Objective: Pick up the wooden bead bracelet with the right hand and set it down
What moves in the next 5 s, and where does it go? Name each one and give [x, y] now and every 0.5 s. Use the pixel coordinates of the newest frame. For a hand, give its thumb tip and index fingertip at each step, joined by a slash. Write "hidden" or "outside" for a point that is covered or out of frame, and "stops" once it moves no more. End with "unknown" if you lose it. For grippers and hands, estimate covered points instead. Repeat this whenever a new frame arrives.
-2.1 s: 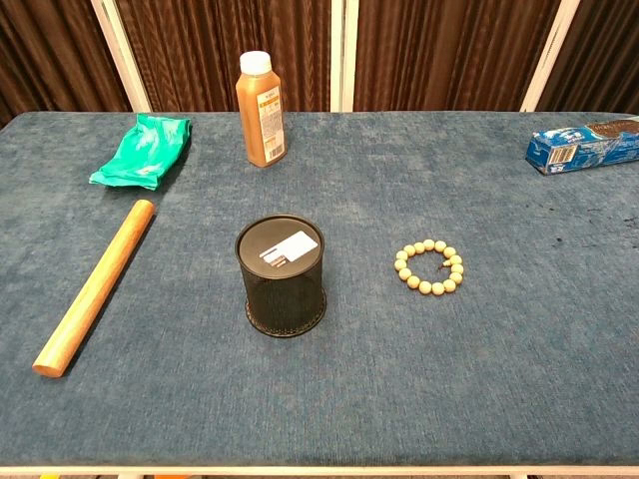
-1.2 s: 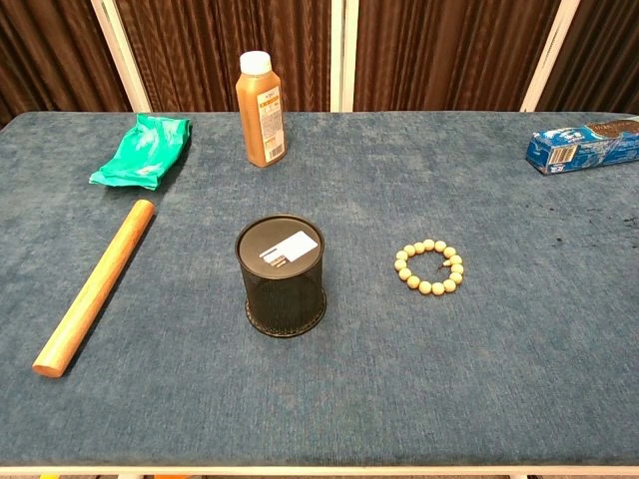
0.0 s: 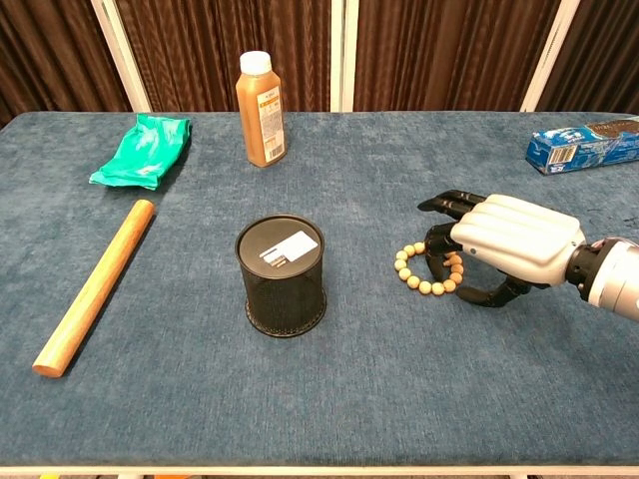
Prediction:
wooden bead bracelet: [429, 267] [432, 264] [473, 242] [502, 191] [521, 193] [529, 189] [535, 189] [540, 188] [546, 185] [548, 181] [534, 174]
right robot hand: [458, 291]/[442, 277] [461, 282]/[448, 272] [481, 226]/[469, 234] [527, 141]/[505, 171] [600, 72]/[515, 168] [568, 122]/[547, 190] [563, 129]/[563, 193] [556, 135]/[575, 193] [552, 144]/[581, 191] [553, 146]/[577, 189] [550, 144]/[540, 185]

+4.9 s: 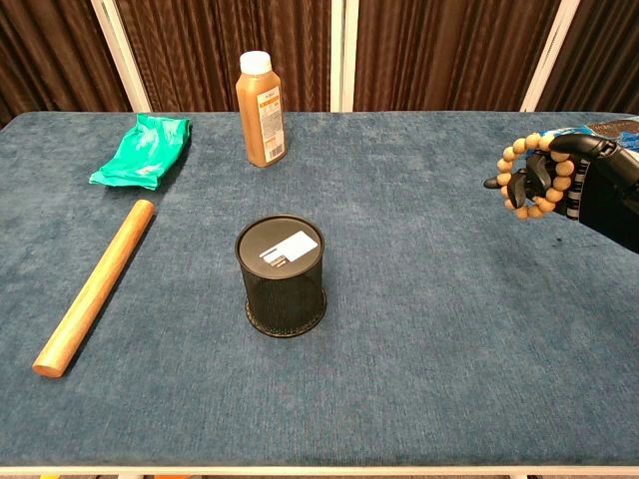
wooden bead bracelet: [535, 176] [528, 169] [510, 164] [514, 165] [526, 180] [539, 171] [546, 161] [546, 151] [542, 146] [541, 156] [513, 183]
right robot hand: [550, 145]/[546, 188] [547, 143]/[516, 175] [528, 145]/[488, 157] [532, 139]/[495, 154] [548, 129]/[542, 175] [560, 123]/[565, 165] [573, 112]/[581, 152] [579, 111]/[576, 142] [583, 123]/[552, 136] [596, 118]/[531, 140] [576, 130]/[505, 172]

